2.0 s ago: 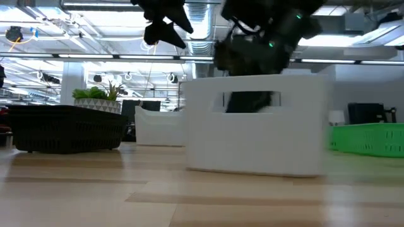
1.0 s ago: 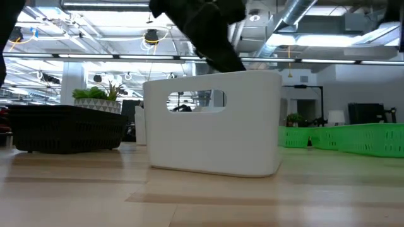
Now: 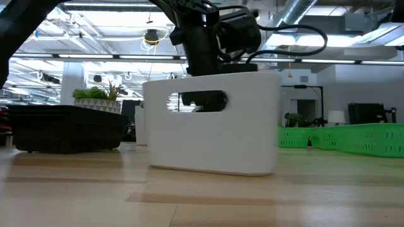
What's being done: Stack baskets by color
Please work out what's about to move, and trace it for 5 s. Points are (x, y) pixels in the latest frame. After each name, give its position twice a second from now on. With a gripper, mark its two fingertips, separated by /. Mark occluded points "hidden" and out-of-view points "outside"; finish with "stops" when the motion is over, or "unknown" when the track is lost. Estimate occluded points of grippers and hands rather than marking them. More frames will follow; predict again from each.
white plastic bin: (211, 123) (244, 85) (186, 37) (180, 60) (173, 82) (171, 89) (170, 91) (171, 96) (173, 106) (175, 113) (175, 118)
robot's left gripper: (228, 145)/(227, 145) (207, 101)/(207, 101) (158, 47)/(158, 47) (144, 64)/(144, 64) (145, 94)/(145, 94) (142, 99)/(142, 99) (140, 99)/(140, 99) (143, 103)/(143, 103) (143, 108)/(143, 108) (146, 104)/(157, 102) (148, 81)/(161, 78)
robot's right gripper: outside outside outside outside outside/(403, 46) outside/(403, 46) outside/(403, 46) outside/(403, 46) outside outside outside

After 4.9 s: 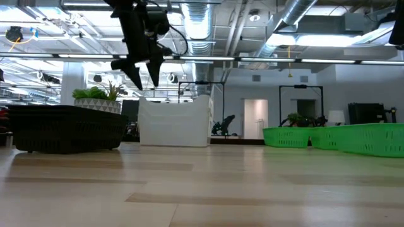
green plastic basket: (288, 137) (288, 137) (288, 137) (288, 137) (270, 137) (245, 137) (201, 135) stops
green plastic basket: (338, 138) (338, 138) (338, 138) (338, 138) (321, 135) (306, 136) (288, 138) stops
green plastic basket: (375, 139) (375, 139) (375, 139) (375, 139) (375, 139) (380, 140) (380, 140) (380, 140) (381, 126) (377, 122) (375, 130)
robot's left gripper: (142, 90)/(156, 88) (204, 35)/(212, 21) (225, 44)/(232, 29) (212, 29)/(218, 12) (200, 24)/(205, 8) (188, 31)/(193, 17) (187, 31)/(193, 16) (190, 28)/(194, 13) (186, 35)/(191, 18) (191, 33)/(197, 19) (200, 27)/(206, 12)
robot's right gripper: outside outside (334, 82)/(342, 81) (323, 113)/(329, 111) (298, 144)/(301, 143) (276, 144)/(278, 144) (261, 109)/(261, 109) (379, 89)/(380, 88) (361, 131)/(362, 131) (338, 51)/(339, 52) (386, 85)/(387, 85)

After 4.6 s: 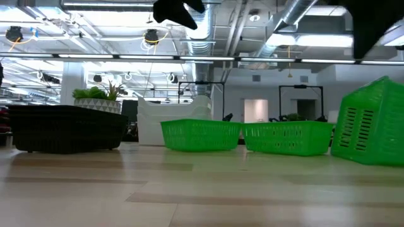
green plastic basket: (201, 135) (201, 135) (200, 135) (200, 135) (200, 135) (191, 135) (184, 135) (184, 135) (183, 135) (182, 135) (187, 136)
green plastic basket: (287, 138) (286, 138) (285, 138) (285, 138) (285, 138) (281, 131) (267, 115) (218, 77) (188, 98) (191, 107) (191, 114)
green plastic basket: (376, 122) (374, 131) (372, 141) stops
robot's left gripper: (196, 29)/(202, 14) (200, 27)/(206, 12) (202, 31)/(208, 17) (254, 62)/(261, 51) (284, 110)/(291, 114) (272, 136)/(273, 143) (280, 117)/(280, 117) (222, 75)/(222, 75) (191, 106)/(191, 106) (190, 112)/(190, 112) (185, 115)/(185, 115)
robot's right gripper: (356, 59)/(356, 59) (398, 96)/(399, 96) outside outside outside outside outside outside outside outside outside

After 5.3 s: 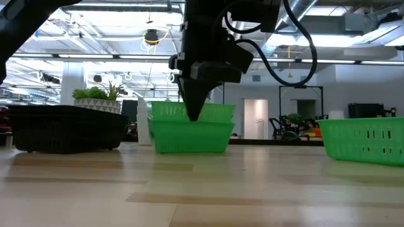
green plastic basket: (191, 119) (190, 130) stops
green plastic basket: (372, 141) (372, 141) (372, 141) (372, 141) (372, 141) (372, 141) (372, 139) (356, 109) (262, 42) (189, 60) (191, 67)
robot's left gripper: (191, 119)/(192, 119) (187, 111)/(191, 119) (239, 59)/(250, 57) (334, 82)/(340, 88) (358, 86)/(360, 93) (359, 116)/(360, 129) (351, 134)/(349, 141) (352, 121)/(352, 121) (211, 25)/(211, 25) (145, 56)/(145, 56) (150, 61)/(150, 61)

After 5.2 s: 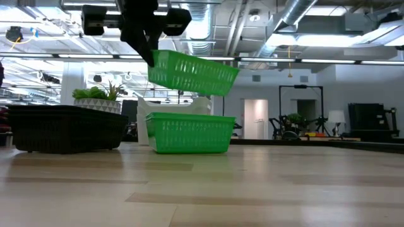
green plastic basket: (193, 73) (183, 98) (187, 98) (189, 105) (191, 111) (192, 116) (194, 120) (193, 127) stops
robot's left gripper: (154, 67)/(154, 67) (143, 90)/(143, 90) (146, 90)/(146, 90) (151, 96)/(138, 98) (171, 67)/(154, 68) (188, 64)/(178, 62) (180, 98)/(175, 97) (190, 24)/(187, 20) outside outside outside

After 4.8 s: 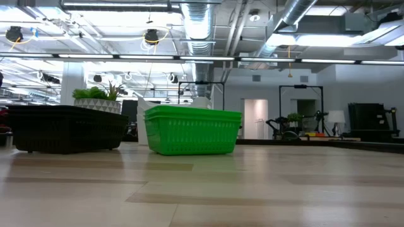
robot's left gripper: outside outside (96, 1)/outside (95, 35)/(89, 30) (95, 41)/(89, 37) (112, 66)/(111, 63) stops
robot's right gripper: outside outside (337, 11)/(336, 11) (326, 45)/(326, 45) (321, 52)/(320, 53) stops

